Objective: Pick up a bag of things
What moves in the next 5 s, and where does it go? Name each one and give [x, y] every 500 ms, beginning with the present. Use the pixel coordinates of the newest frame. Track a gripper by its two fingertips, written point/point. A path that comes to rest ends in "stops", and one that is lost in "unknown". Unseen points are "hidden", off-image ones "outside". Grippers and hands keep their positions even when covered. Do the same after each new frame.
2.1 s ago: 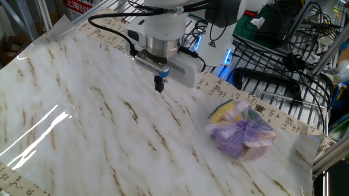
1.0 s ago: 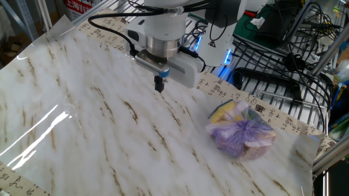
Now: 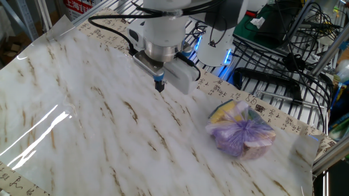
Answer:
gripper: [159, 89]/[159, 89] [155, 95]/[155, 95] [155, 97]/[155, 97] [154, 97]/[154, 97] [154, 98]/[154, 98] [154, 98]/[154, 98] [155, 98]/[155, 98] [155, 98]/[155, 98] [154, 98]/[154, 98] [154, 98]/[154, 98] [161, 96]/[161, 96]

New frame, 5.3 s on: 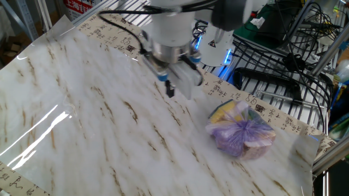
gripper: [173, 95]/[173, 95] [188, 95]/[188, 95] [201, 95]/[201, 95] [215, 93]/[215, 93] [222, 93]/[222, 93] [229, 94]/[229, 94] [234, 95]/[234, 95] [237, 98]/[237, 98] stops

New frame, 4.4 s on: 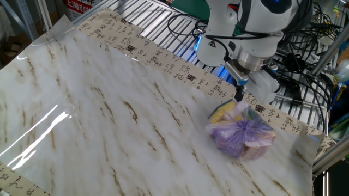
gripper: [238, 99]/[238, 99] [238, 99]/[238, 99] [238, 99]/[238, 99] [239, 100]/[239, 100] [243, 106]/[243, 106] [249, 111]/[249, 111] [250, 115]/[250, 115] [250, 117]/[250, 117] [249, 120]/[249, 120] stops

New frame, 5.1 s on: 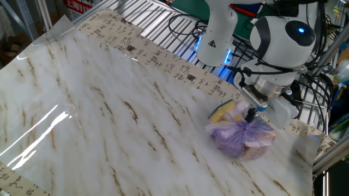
gripper: [248, 121]/[248, 121] [248, 121]/[248, 121] [248, 121]/[248, 121] [240, 112]/[257, 130] [240, 116]/[256, 134] stops

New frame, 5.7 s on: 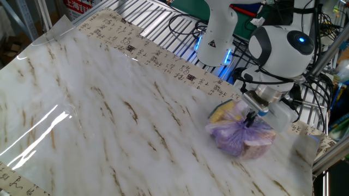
purple plastic bag of sponges: [241, 130] [241, 130] [241, 129] [240, 125] [240, 118] [234, 115] [222, 114] [211, 113] [202, 112] [195, 109] [193, 109]
gripper: [238, 116]/[256, 134] [238, 116]/[256, 134] [247, 123]/[247, 123] [250, 112]/[251, 113] [248, 104]/[249, 105] [240, 100]/[241, 101] [229, 99]/[230, 100] [216, 98]/[217, 98] [207, 96]/[207, 96] [199, 93]/[199, 93] [195, 92]/[196, 93]

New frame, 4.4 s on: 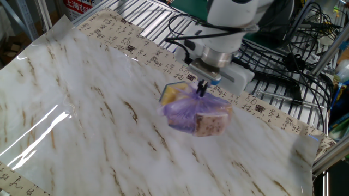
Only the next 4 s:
purple plastic bag of sponges: [196, 109] [193, 109] [189, 109] [184, 110] [180, 115] [181, 115] [181, 115] [177, 133] [177, 133]
gripper: [200, 93]/[201, 94] [195, 92]/[196, 93] [192, 93]/[193, 94] [188, 95]/[189, 95] [184, 99]/[185, 100] stops

